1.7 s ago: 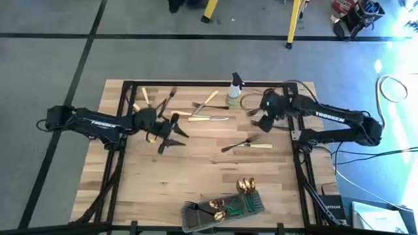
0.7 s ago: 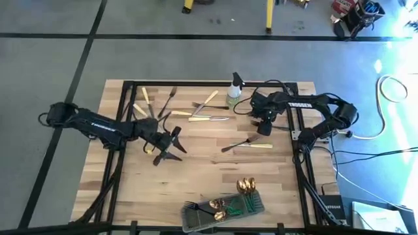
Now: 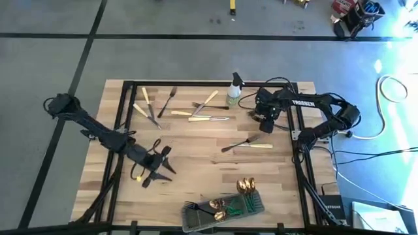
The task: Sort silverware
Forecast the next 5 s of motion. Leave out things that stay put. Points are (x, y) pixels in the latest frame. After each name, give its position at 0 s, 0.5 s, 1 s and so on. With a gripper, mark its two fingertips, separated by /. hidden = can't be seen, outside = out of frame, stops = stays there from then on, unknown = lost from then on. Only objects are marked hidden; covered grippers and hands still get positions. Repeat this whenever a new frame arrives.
gray cutlery caddy: (223, 211) (223, 211) (223, 211) (223, 211) (223, 211) (227, 208) (236, 202) (241, 199) stops
spray bottle: (234, 92) (234, 92) (235, 91) (237, 89) (239, 86) (235, 84) (229, 98) (226, 112) (227, 117) (232, 118) (236, 112)
dark metal fork: (268, 122) (264, 121) (259, 119) (255, 111) (252, 102) (245, 100) (234, 114) (230, 125) (232, 130) (236, 133) (241, 132)
left gripper: (176, 174)/(172, 181) (176, 192)/(172, 198) (176, 208)/(172, 213) (179, 215)/(175, 220) (182, 223)/(179, 226) (187, 222)/(185, 224) (195, 212)/(194, 214) (201, 206)/(200, 207) stops
right gripper: (260, 119)/(261, 117) (256, 119)/(257, 116) (253, 116)/(254, 114) (249, 108)/(251, 105) (246, 99)/(248, 97) (241, 97)/(242, 95) (230, 112)/(231, 109) (226, 125)/(227, 122) (228, 129)/(228, 126) (231, 131)/(232, 128) (236, 127)/(237, 124)

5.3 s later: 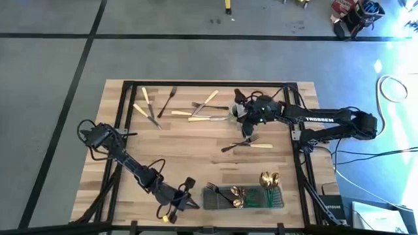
dark metal fork: (243, 131) (245, 131) (253, 135) (260, 136) (244, 148) (223, 182) (222, 189) (221, 195) stops
cream-handled knife: (252, 146) (257, 146) (262, 145) stops
right gripper: (238, 124)/(238, 121) (242, 128)/(242, 126) (250, 133)/(251, 131) (257, 135)/(258, 133) (242, 146)/(242, 143) (220, 176)/(219, 174) (222, 182)/(220, 180) (223, 188)/(221, 185) (232, 164)/(230, 159) (240, 140)/(239, 133) (247, 119)/(247, 111)

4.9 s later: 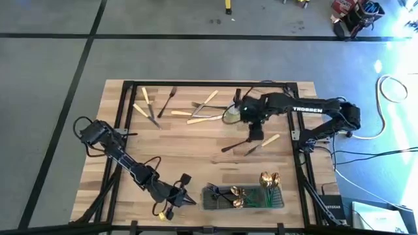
spray bottle: (234, 108) (238, 110) (242, 112) (242, 113) (242, 114) (241, 115) (246, 107) (257, 92) (266, 86) (274, 80) (274, 81)
right gripper: (247, 121)/(247, 112) (249, 112)/(250, 104) (259, 106)/(259, 100) (254, 104)/(253, 97) (249, 102)/(247, 93) (245, 110)/(245, 102) (248, 101)/(248, 96) (259, 87)/(259, 81) (268, 81)/(269, 76) (275, 77)/(277, 72) (277, 79)/(278, 71)

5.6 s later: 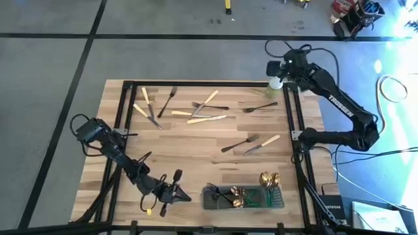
dark metal fork: (260, 107) (260, 107) (260, 107) (260, 107) (260, 108) (262, 110) (256, 116) (237, 124) (226, 149) (220, 183) (224, 198)
left gripper: (191, 199)/(191, 201) (191, 187)/(191, 188) (193, 180)/(192, 181) (194, 172)/(194, 173) (195, 167)/(194, 169) (194, 168)/(193, 170) (193, 169)/(193, 171) (193, 170)/(193, 171) stops
right gripper: (280, 81)/(278, 70) (261, 98)/(259, 89) (255, 110)/(255, 101) (255, 111)/(255, 104) (254, 112)/(254, 106) (254, 112)/(254, 108) (248, 115)/(248, 113) (233, 124)/(233, 121) (224, 148)/(224, 146) (219, 183)/(218, 181) (222, 186)/(220, 178)

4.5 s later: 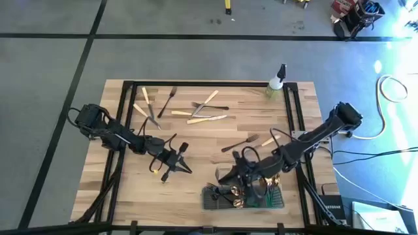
dark metal fork: (220, 183) (224, 198) stops
right gripper: (219, 183)/(218, 181) (222, 186)/(220, 178) (240, 153)/(238, 142) (238, 144)/(236, 134) (237, 143)/(236, 134) (237, 143)/(235, 134) (237, 143)/(236, 134) (241, 141)/(240, 134) (244, 140)/(243, 133) (249, 132)/(248, 124) (255, 137)/(255, 132)

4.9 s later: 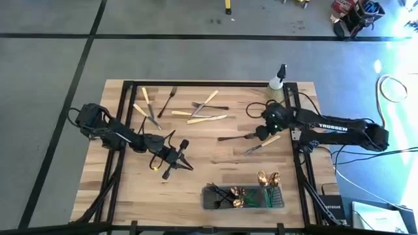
dark metal fork: (237, 137) (237, 137) (237, 137) (235, 136) (227, 129) (237, 126) (238, 150) (238, 174) (232, 178) (222, 178) (216, 181)
right gripper: (255, 137)/(255, 131) (252, 138)/(251, 134) (252, 137)/(251, 134) (250, 134)/(249, 132) (244, 123)/(244, 121) (254, 115)/(253, 113) (248, 137)/(247, 136) (242, 159)/(240, 158) (234, 165)/(233, 164) (226, 167)/(223, 166) (221, 172)/(219, 170)

